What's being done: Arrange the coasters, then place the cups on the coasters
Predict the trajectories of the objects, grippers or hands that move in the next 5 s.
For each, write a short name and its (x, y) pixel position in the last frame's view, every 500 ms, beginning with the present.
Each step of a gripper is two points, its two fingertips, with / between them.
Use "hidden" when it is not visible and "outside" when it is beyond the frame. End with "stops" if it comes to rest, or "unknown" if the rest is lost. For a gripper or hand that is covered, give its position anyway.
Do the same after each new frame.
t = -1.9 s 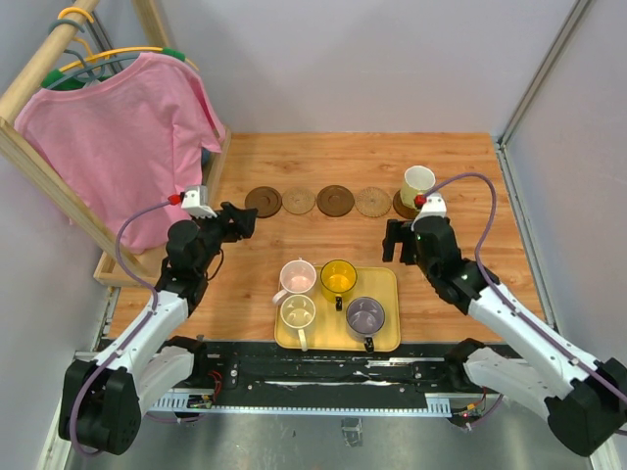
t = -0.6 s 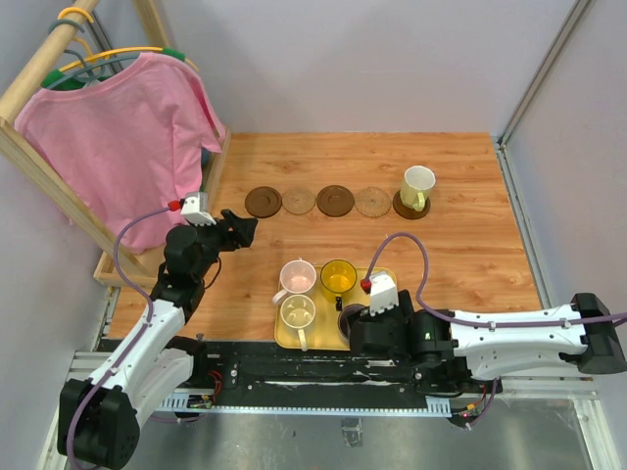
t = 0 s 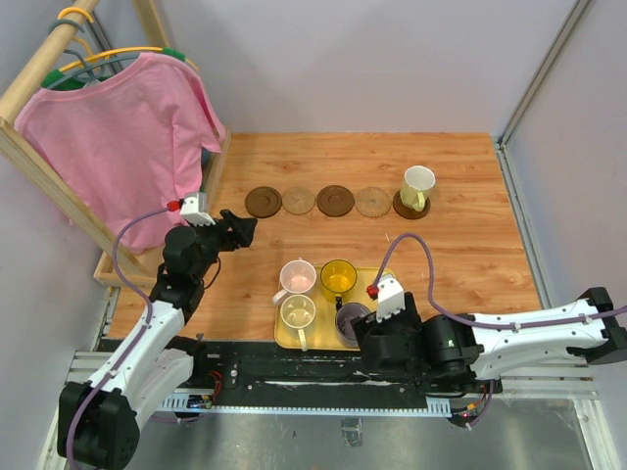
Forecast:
purple translucent mug: (353, 324) (353, 324) (353, 324) (353, 324) (354, 321) (366, 311) (388, 275) hidden hidden hidden (374, 194)
robot's right gripper: (360, 338)/(392, 321) (365, 350)/(393, 332) (366, 346)/(387, 334) (362, 344)/(378, 333) (365, 342)/(369, 340) (379, 338)/(383, 336) (393, 293)/(398, 293) (385, 242)/(389, 242) (375, 218)/(380, 217) (376, 210)/(380, 209) (376, 209)/(380, 209)

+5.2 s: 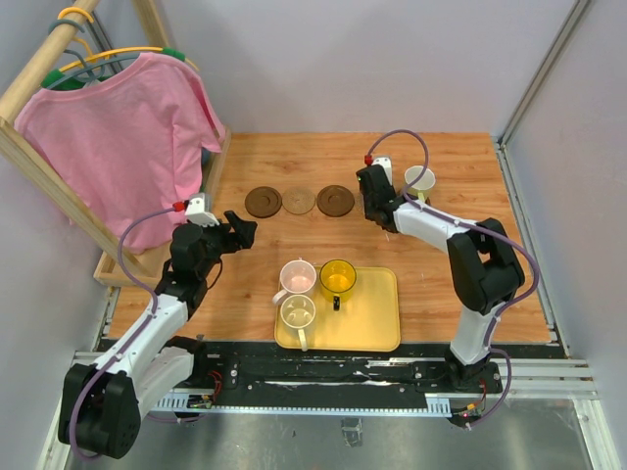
robot's left gripper: (231, 225)/(255, 222) (231, 226)/(255, 223) (231, 226)/(255, 223) (230, 224)/(254, 221) (231, 223)/(255, 220) (235, 226)/(259, 224) (229, 227)/(253, 224) (230, 230)/(254, 227) (242, 233)/(267, 234) (228, 239)/(255, 238) (210, 238)/(238, 234)
robot's right gripper: (375, 209)/(379, 209) (373, 210)/(377, 210) (369, 207)/(382, 206) (364, 205)/(386, 205) (364, 208)/(393, 207) (364, 226)/(395, 223) (334, 243)/(365, 231) (337, 235)/(371, 223) (338, 254)/(366, 243) (333, 292)/(362, 280) (335, 305)/(360, 296)

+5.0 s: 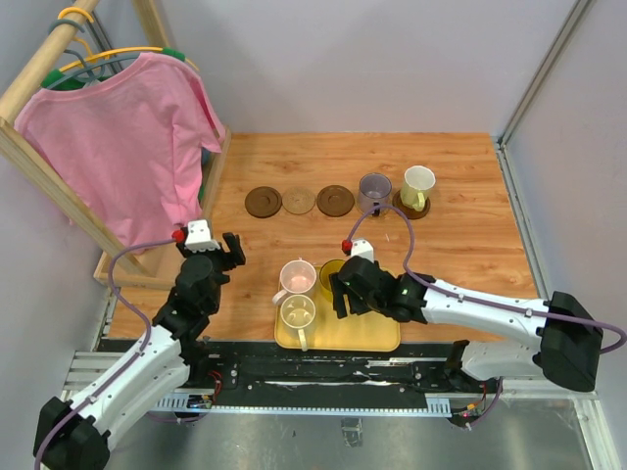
yellow translucent mug: (338, 282) (338, 282) (338, 281) (338, 281) (338, 280) (339, 277) (340, 272) (344, 256) (343, 234) (341, 213) (339, 198)
robot's left gripper: (209, 238)/(237, 234) (188, 235)/(217, 230) (185, 234)/(213, 229) (186, 231)/(215, 227) (194, 229)/(222, 228) stops
robot's right gripper: (335, 305)/(360, 297) (335, 305)/(359, 297) (334, 306)/(358, 298) (332, 300)/(355, 294) (333, 301)/(355, 295) (331, 298)/(348, 293) (339, 297)/(343, 296) (346, 276)/(351, 275) (346, 256)/(350, 255) (341, 234)/(346, 233) (342, 220)/(347, 219)

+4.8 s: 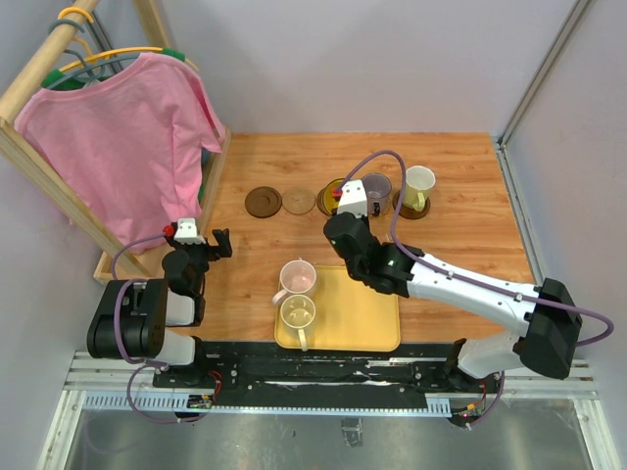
yellow translucent mug: (339, 199) (338, 197) (337, 195) (336, 193) (327, 184) hidden hidden hidden (335, 192) (335, 193) hidden
robot's right gripper: (342, 222)/(347, 221) (342, 219)/(346, 218) (340, 218)/(344, 217) (340, 217)/(344, 216) (329, 206)/(334, 205) (332, 200)/(335, 199) (338, 197)/(342, 197) (333, 207)/(337, 207) (336, 209)/(339, 209) (334, 210)/(338, 210) (327, 207)/(341, 206)

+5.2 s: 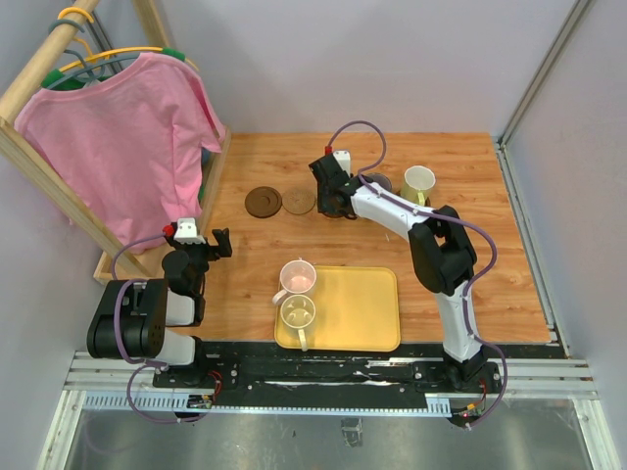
robot's left gripper: (195, 228)/(227, 228) (195, 228)/(227, 228) (195, 228)/(227, 228) (195, 228)/(227, 228) (195, 228)/(227, 228) (195, 228)/(227, 228) (195, 228)/(227, 228) (199, 227)/(230, 228) (203, 214)/(235, 220) (227, 207)/(257, 214) (255, 240)/(285, 249)
robot's right gripper: (326, 207)/(341, 207) (324, 213)/(350, 212) (332, 248)/(361, 241) (332, 275)/(350, 267) (316, 275)/(329, 268) (304, 277)/(314, 272) (304, 276)/(315, 269) (308, 271)/(323, 262) (329, 255)/(354, 242) (378, 227)/(410, 223) (385, 226)/(422, 224)

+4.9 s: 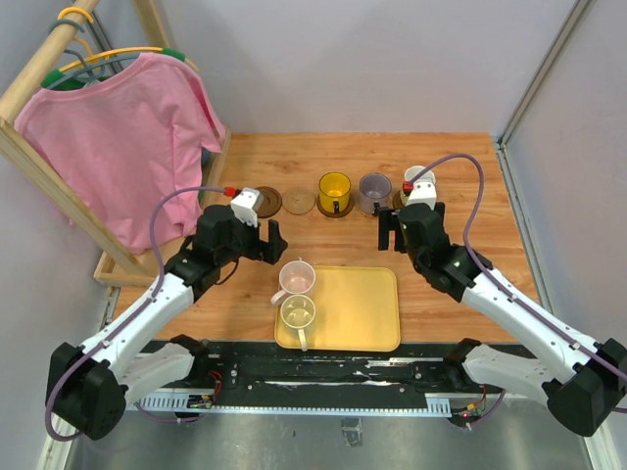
cream mug: (298, 315) (298, 315) (298, 315) (298, 315) (298, 315) (299, 316) (302, 319) (305, 321) stops
robot's left gripper: (256, 232)/(285, 242) (252, 241)/(283, 250) (267, 252)/(292, 262) (261, 269)/(286, 279) (259, 292)/(283, 301) (269, 289)/(288, 296) (280, 292)/(296, 298) (287, 295)/(299, 299) (289, 300)/(299, 303) (295, 299)/(300, 300) (294, 296)/(299, 298)
robot's right gripper: (384, 228)/(419, 225) (389, 225)/(427, 224) (391, 223)/(429, 223) (385, 227)/(422, 226) (378, 232)/(412, 231) (381, 231)/(414, 231) (381, 233)/(414, 233) (381, 234)/(413, 233) (379, 235)/(411, 235) stops

